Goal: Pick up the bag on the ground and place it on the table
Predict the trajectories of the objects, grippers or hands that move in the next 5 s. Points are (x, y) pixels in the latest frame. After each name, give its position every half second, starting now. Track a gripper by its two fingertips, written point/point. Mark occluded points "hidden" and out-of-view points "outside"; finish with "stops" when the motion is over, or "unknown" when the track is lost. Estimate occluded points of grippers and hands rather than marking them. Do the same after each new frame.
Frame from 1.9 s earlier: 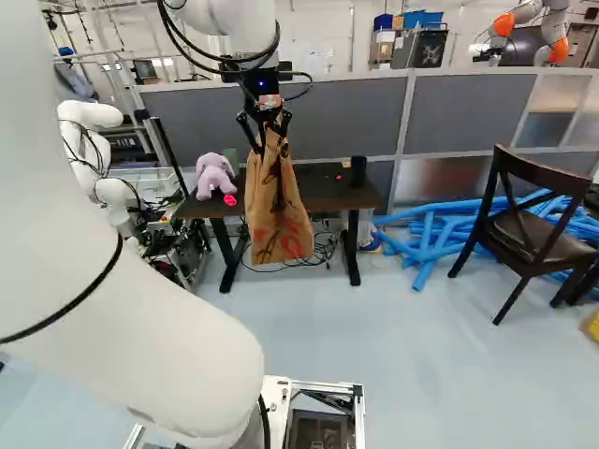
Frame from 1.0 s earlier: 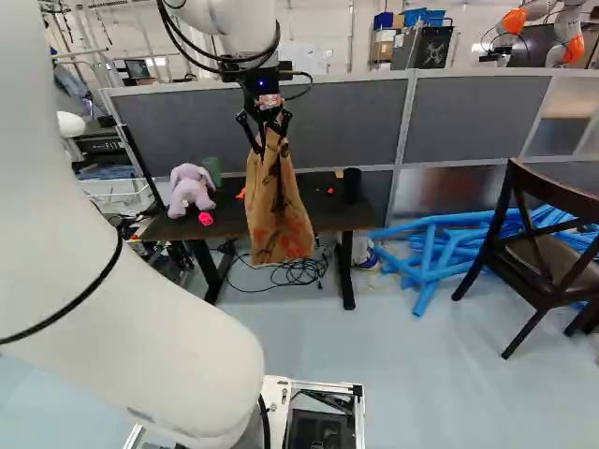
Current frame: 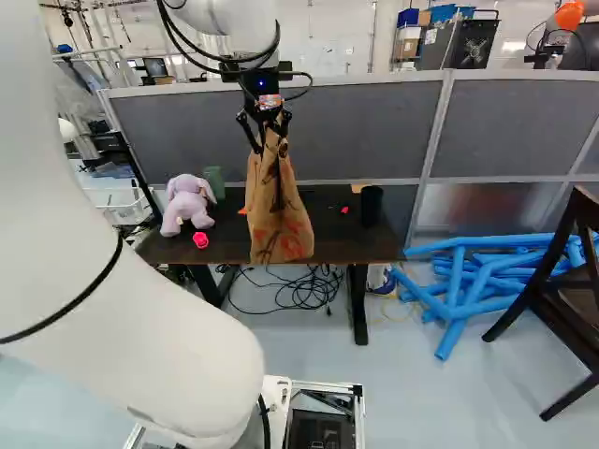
black gripper with orange fingertips: (266, 172)/(272, 171) (267, 171)/(274, 170) (269, 169)/(276, 168) (273, 166)/(279, 165) (278, 170)/(284, 169) (282, 175)/(287, 174) (282, 182)/(287, 181) (279, 189)/(283, 188) (278, 194)/(282, 193) (272, 195)/(287, 193) (262, 192)/(297, 188)

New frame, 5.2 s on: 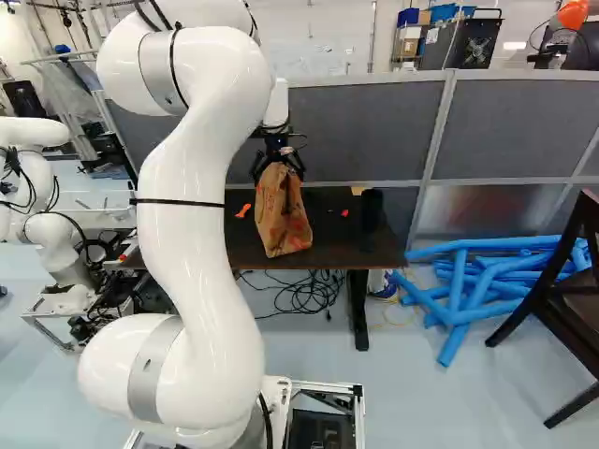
brown paper bag: (283, 210) (283, 209) (283, 208) (283, 208) (283, 208) (283, 208) (283, 208) (284, 204) (286, 197) (289, 190) (291, 185)
black gripper with orange fingertips: (257, 191)/(301, 186) (257, 188)/(301, 183) (256, 182)/(299, 176) (253, 176)/(295, 170) (247, 168)/(291, 164) (246, 165)/(291, 160) (245, 161)/(290, 156) stops

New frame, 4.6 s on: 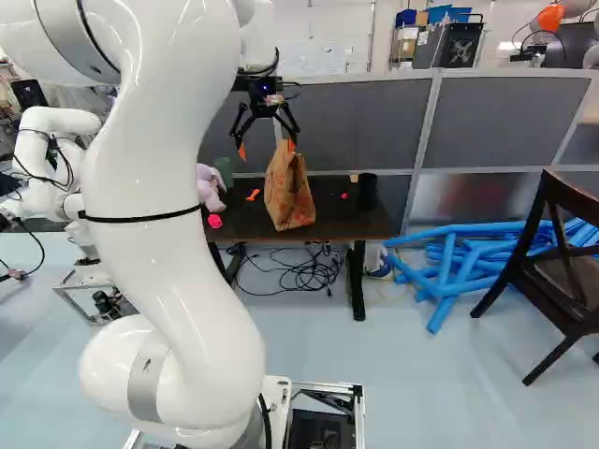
black gripper with orange fingertips: (244, 160)/(290, 153) (244, 160)/(290, 153) (244, 160)/(290, 153) (244, 160)/(290, 153) (246, 162)/(291, 156) (248, 166)/(293, 158) (251, 173)/(295, 164) (254, 179)/(299, 171) (257, 185)/(302, 178) (260, 192)/(306, 186) (258, 199)/(306, 192)

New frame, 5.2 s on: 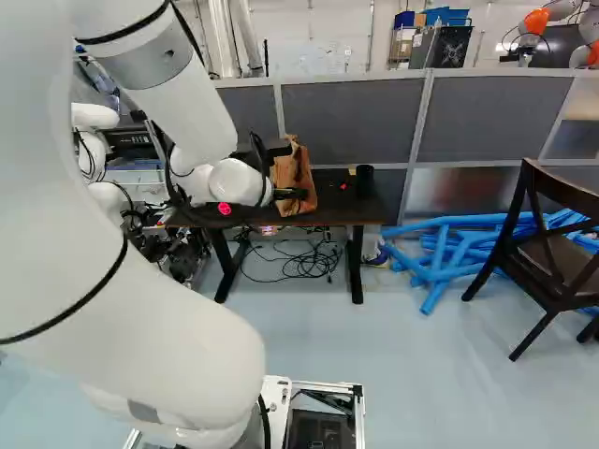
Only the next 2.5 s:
black gripper with orange fingertips: (256, 202)/(306, 195) (253, 211)/(304, 204) (251, 216)/(303, 209) (249, 221)/(302, 213) stops

